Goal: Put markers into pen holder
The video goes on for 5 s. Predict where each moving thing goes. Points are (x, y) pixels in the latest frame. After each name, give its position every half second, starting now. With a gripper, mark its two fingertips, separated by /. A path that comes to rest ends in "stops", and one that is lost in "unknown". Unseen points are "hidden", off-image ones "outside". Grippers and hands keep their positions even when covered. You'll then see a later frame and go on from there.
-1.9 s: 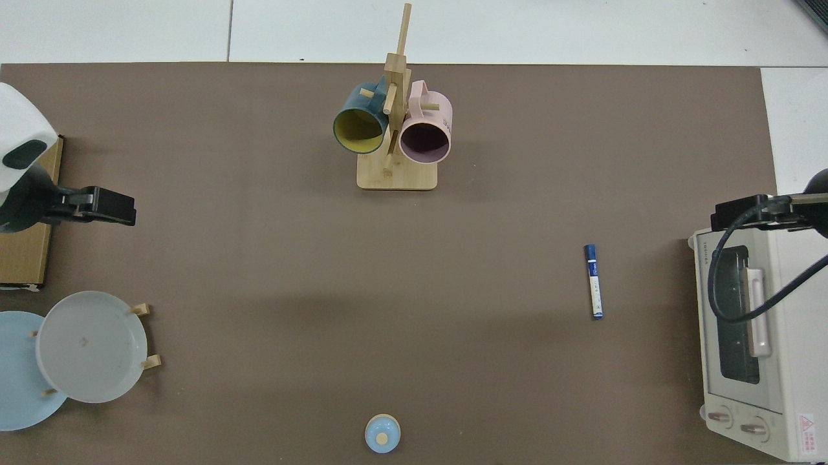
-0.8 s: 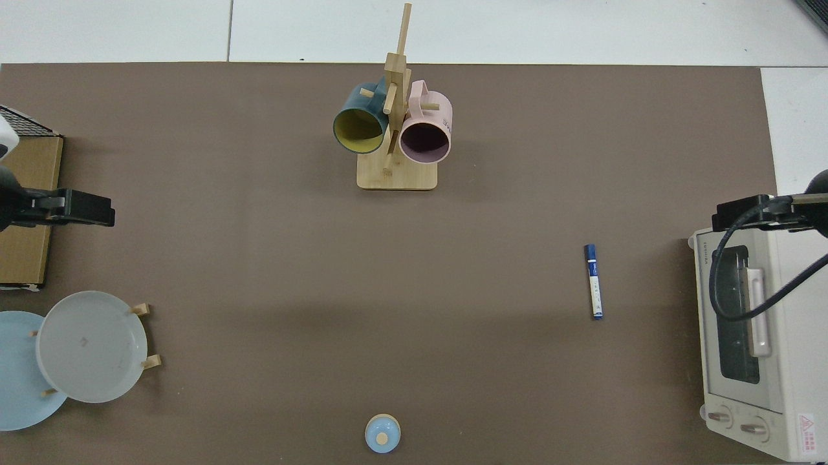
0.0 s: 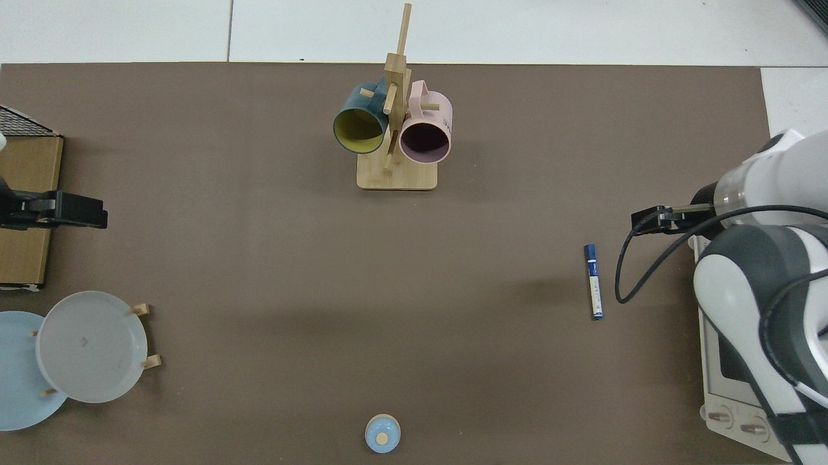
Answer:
blue and white marker: (593, 282) (593, 282) (593, 282) (592, 282) (588, 280) (563, 258) (516, 248) (440, 246) (376, 262) (345, 278) (337, 282)
robot's left gripper: (89, 219)/(15, 220) (87, 222)/(12, 224) (85, 222)/(10, 224) (88, 224)/(13, 226) (121, 235)/(52, 236) (124, 234)/(56, 235) (144, 231)/(77, 225) (210, 251)/(161, 210) (233, 264)/(218, 200) (259, 295)/(262, 225) (292, 315)/(297, 253)
robot's right gripper: (692, 230)/(634, 231) (626, 241)/(579, 238) (609, 253)/(564, 248) (602, 259)/(566, 253) (586, 260)/(578, 259) (583, 234)/(576, 228) (545, 239)/(540, 229) (461, 252)/(460, 240) (400, 270)/(400, 257) (378, 282)/(378, 269) (366, 290)/(366, 278)

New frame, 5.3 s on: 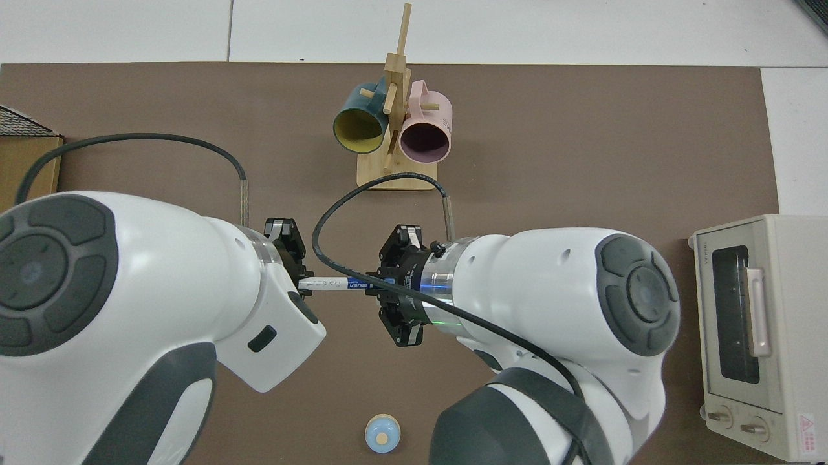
blue and white marker: (335, 283) (315, 276) (238, 253) (113, 225) hidden hidden hidden hidden hidden hidden hidden
robot's left gripper: (295, 294)/(297, 275) (292, 288)/(292, 274) (207, 264)/(206, 251) (66, 243)/(62, 230) outside outside outside outside outside outside outside
robot's right gripper: (366, 290)/(366, 278) (365, 295)/(365, 273) (481, 304)/(447, 246) (651, 255)/(589, 234) (733, 239)/(669, 241) (743, 234)/(677, 232) stops

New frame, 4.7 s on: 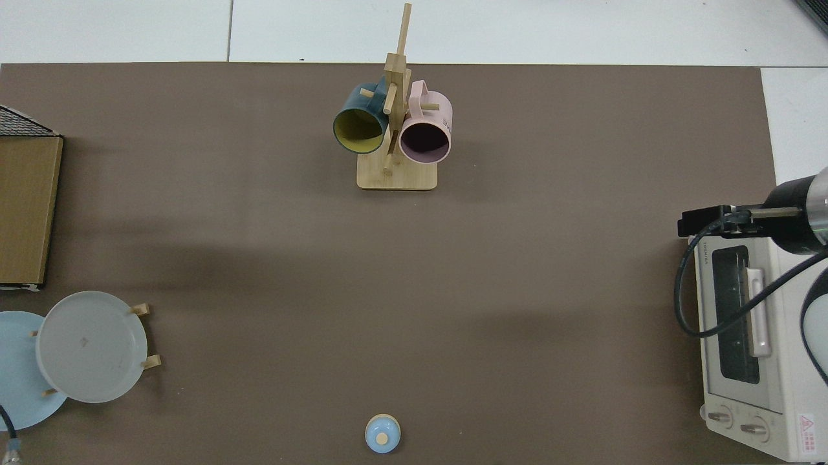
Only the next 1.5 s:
robot's left gripper: outside outside (134, 229)/(82, 204) (140, 208)/(83, 185)

